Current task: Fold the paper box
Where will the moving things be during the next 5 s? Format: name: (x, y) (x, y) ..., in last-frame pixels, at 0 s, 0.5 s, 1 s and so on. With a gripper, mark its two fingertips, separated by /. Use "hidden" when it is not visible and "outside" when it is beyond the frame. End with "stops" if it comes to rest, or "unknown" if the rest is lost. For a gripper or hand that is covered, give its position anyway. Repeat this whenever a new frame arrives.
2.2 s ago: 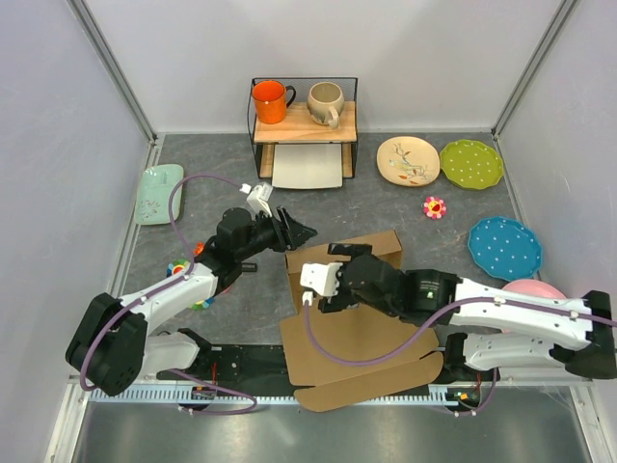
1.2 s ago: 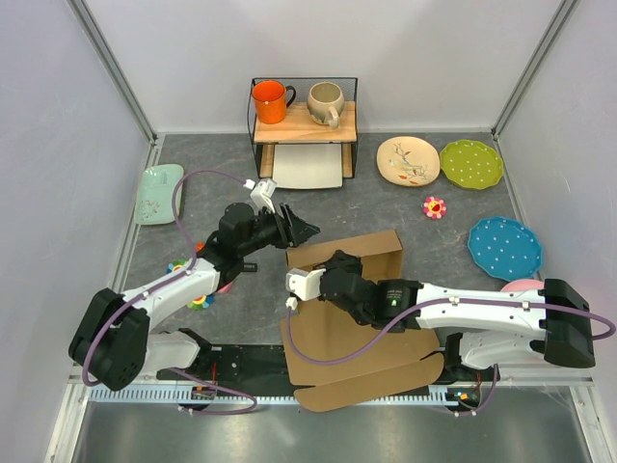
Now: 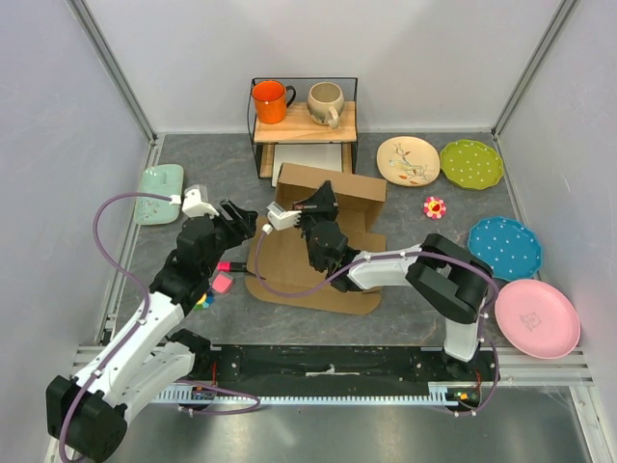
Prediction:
brown cardboard box: (320, 239) (326, 252) (328, 257) (328, 257) (328, 257) (328, 257) (328, 258) (329, 258) (331, 260) stops
robot's left gripper: (235, 220)/(254, 212) (235, 222)/(254, 213) (235, 220)/(255, 211) (232, 205)/(252, 194) (249, 195)/(263, 183) (263, 196)/(274, 185) (266, 196)/(277, 185) (273, 201)/(285, 191) (279, 208)/(287, 203) (283, 213)/(291, 208) (283, 214)/(289, 209)
robot's right gripper: (325, 180)/(325, 180) (310, 209)/(313, 199) (303, 235)/(303, 224) (439, 120)/(479, 130) (391, 187)/(402, 205) (374, 175)/(384, 187) (369, 191)/(380, 200) (372, 195)/(381, 201) (374, 200)/(383, 205) (377, 206)/(386, 211) (376, 205)/(383, 211)

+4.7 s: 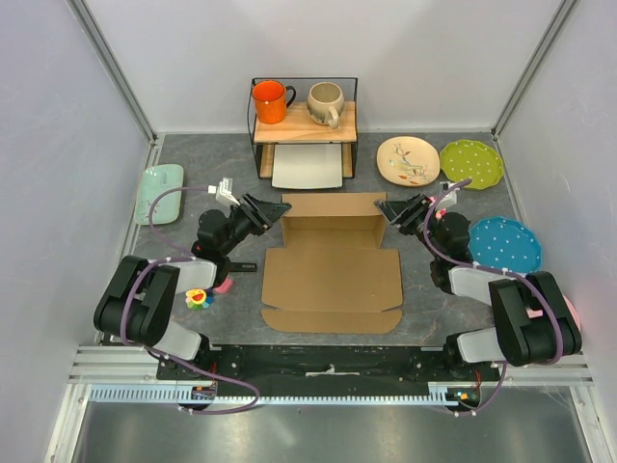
brown cardboard box: (333, 262) (333, 262) (333, 263) (336, 263) (337, 262) (338, 262) (338, 262) (338, 262) (337, 261) (328, 237) (318, 210)
robot's left gripper: (284, 214)/(290, 209) (283, 216)/(289, 212) (281, 217)/(287, 212) (284, 216)/(291, 210) (287, 213)/(293, 208) (288, 211)/(294, 206) (273, 207)/(291, 196) (233, 227)/(252, 215) (216, 259)/(235, 246) (217, 267)/(236, 253) (217, 268)/(235, 254)
robot's right gripper: (377, 206)/(385, 211) (377, 208)/(383, 215) (373, 209)/(383, 223) (379, 205)/(394, 219) (382, 211)/(390, 218) (386, 210)/(394, 220) (394, 195)/(414, 208) (312, 210)/(347, 191) (332, 231)/(348, 208) (345, 215)/(354, 197) (349, 204)/(349, 204)

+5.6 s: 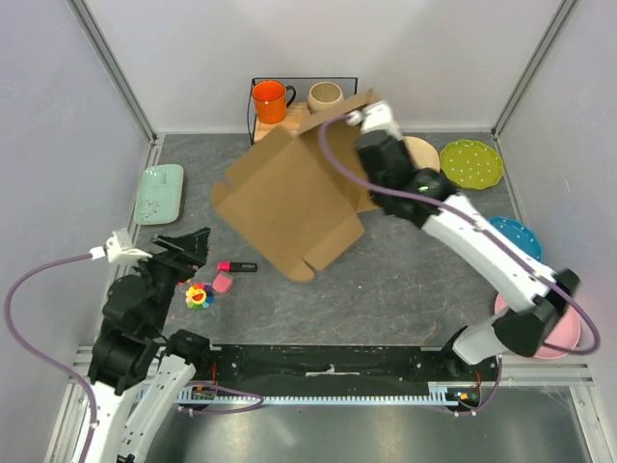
brown cardboard box: (307, 181) (333, 185) (368, 204) (363, 207) (357, 209) stops
robot's left gripper: (189, 240)/(206, 227) (188, 236)/(204, 224) (210, 244)/(224, 233) (224, 255)/(237, 243) (228, 259)/(241, 247) (219, 268)/(236, 249) (215, 276)/(234, 253) (216, 287)/(235, 264) (220, 295)/(234, 275) (216, 294)/(229, 271) (211, 291)/(221, 271)
robot's right gripper: (403, 156)/(403, 156) (421, 198)/(421, 198) (412, 259)/(412, 259) (399, 278)/(399, 278) (374, 267)/(380, 282) (371, 256)/(391, 271) (362, 250)/(386, 252) (358, 256)/(381, 254) stops

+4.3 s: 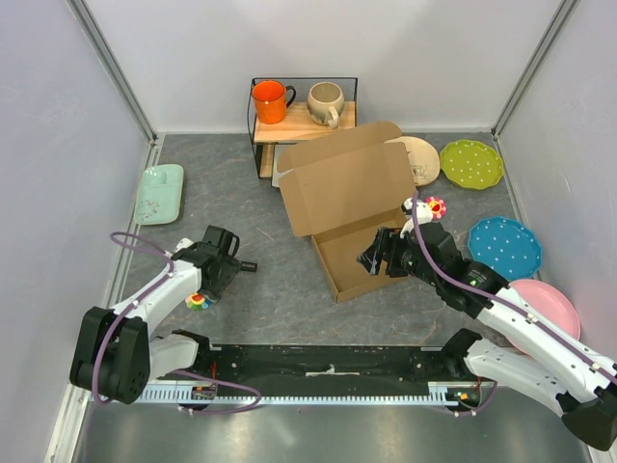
brown cardboard box: (354, 210) (354, 210) (354, 210) (354, 210) (354, 210) (354, 210) (354, 210) (351, 214) (343, 226) stops
pink eraser: hidden (221, 281) (225, 279) (276, 230) (325, 234) (352, 240) (342, 243) (337, 246) (321, 255) stops
robot's left gripper: (219, 294)/(233, 273) (210, 293)/(222, 270) (217, 285)/(225, 268) (265, 230)/(277, 215) (355, 231)/(373, 225) (328, 234)/(359, 226) (304, 271)/(331, 267) (313, 264)/(322, 263) (284, 268)/(288, 268) (262, 251)/(289, 248) (232, 219)/(252, 205)
robot's right gripper: (359, 257)/(382, 256) (359, 258)/(382, 257) (359, 258)/(382, 257) (364, 237)/(389, 235) (401, 227)/(430, 226) (400, 233)/(436, 233) (396, 236)/(431, 236) (394, 240)/(428, 240) (386, 240)/(419, 239) (403, 211)/(438, 217) (402, 193)/(429, 205)

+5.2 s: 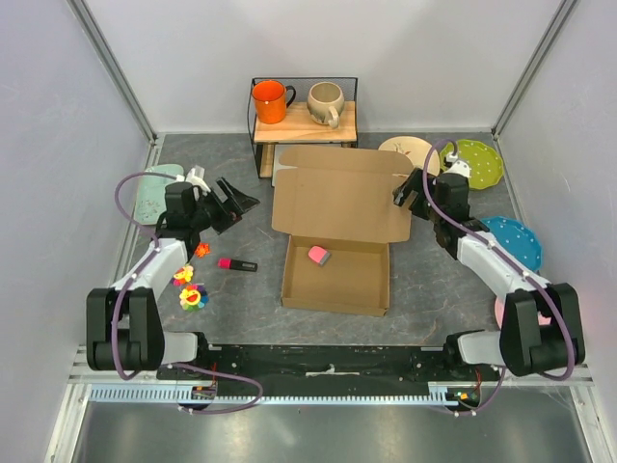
brown cardboard box: (340, 228) (337, 229) (327, 229) (323, 229) (321, 229) (329, 232) (333, 226) (330, 210) (336, 214) (336, 219) (338, 221)
pink eraser: (319, 256) (317, 256) (309, 258) (305, 258) (303, 258) (312, 261) (314, 255) (309, 239) (317, 240) (317, 243) (320, 246)
robot's left gripper: (242, 216)/(257, 202) (250, 203)/(264, 191) (250, 206)/(265, 194) (254, 205)/(272, 196) (264, 205)/(273, 202) (278, 211)/(278, 211) (279, 213)/(279, 213) (275, 201)/(275, 201) (284, 205)/(284, 205) (283, 213)/(283, 213) (285, 218)/(285, 218)
robot's right gripper: (396, 192)/(422, 203) (393, 195)/(404, 199) (384, 197)/(386, 198) (381, 198)/(383, 198) (378, 200)/(381, 200) (378, 197)/(380, 197) (380, 207)/(383, 207) (375, 206)/(399, 202) (381, 192)/(412, 190) stops

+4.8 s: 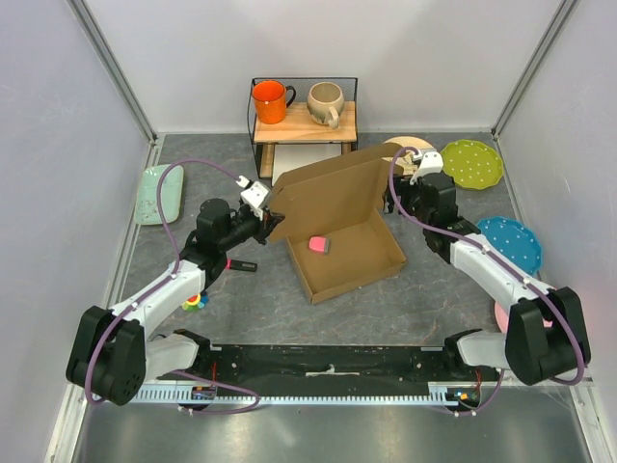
brown cardboard box: (337, 221) (338, 222) (338, 223) (336, 226) (333, 230) (331, 232) (332, 233) (336, 234) (338, 238) (339, 243) (341, 250)
robot's left gripper: (284, 216)/(284, 216) (284, 220)/(284, 220) (283, 217)/(283, 217) (281, 216)/(281, 216) (276, 208)/(286, 214) (271, 200)/(281, 207) (279, 211)/(286, 214) (286, 212)/(287, 212) (291, 216)/(292, 216) (294, 222)/(296, 222) (297, 236)/(298, 236)
robot's right gripper: (384, 194)/(413, 191) (373, 189)/(395, 184) (377, 191)/(385, 188) (382, 203)/(382, 202) (384, 214)/(384, 214) (385, 216)/(385, 216) (385, 217)/(385, 217) (388, 218)/(388, 218) (388, 220)/(388, 220) (389, 223)/(389, 223) (389, 228)/(389, 228)

